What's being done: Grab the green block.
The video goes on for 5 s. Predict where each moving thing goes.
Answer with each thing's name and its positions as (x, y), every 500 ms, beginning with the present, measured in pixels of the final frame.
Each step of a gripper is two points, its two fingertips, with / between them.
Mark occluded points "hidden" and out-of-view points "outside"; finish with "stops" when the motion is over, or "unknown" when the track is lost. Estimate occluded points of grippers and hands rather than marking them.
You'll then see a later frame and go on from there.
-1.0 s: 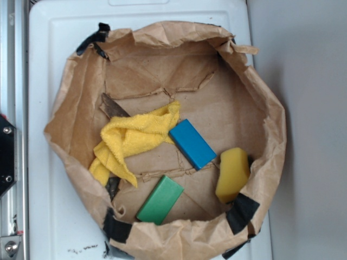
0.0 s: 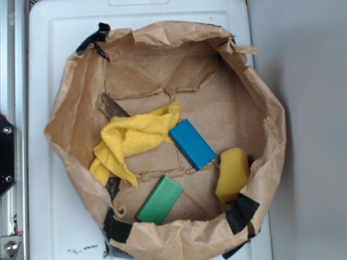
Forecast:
black robot gripper: outside (52, 157)/(86, 242) (77, 157)/(119, 237) (129, 165)/(171, 245) (176, 162)/(214, 239) (160, 138)/(197, 210) (133, 130)/(192, 200) (122, 137)/(180, 190) (140, 153)/(190, 193) (137, 170)/(184, 206) (125, 178)/(171, 212)

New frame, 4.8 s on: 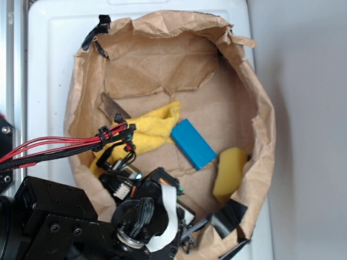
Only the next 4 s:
brown paper bag: (169, 138) (165, 143) (162, 146) (161, 147) (166, 144) stops
yellow cloth: (132, 141) (127, 136) (124, 133) (123, 134) (131, 140) (135, 143) stops
black robot gripper: (136, 180)/(181, 214) (108, 176)/(156, 210) (90, 174)/(140, 208) (87, 175)/(138, 209) (117, 185)/(165, 213) (147, 192)/(189, 213) (158, 193)/(191, 211) (158, 190)/(187, 206) (152, 170)/(182, 187)

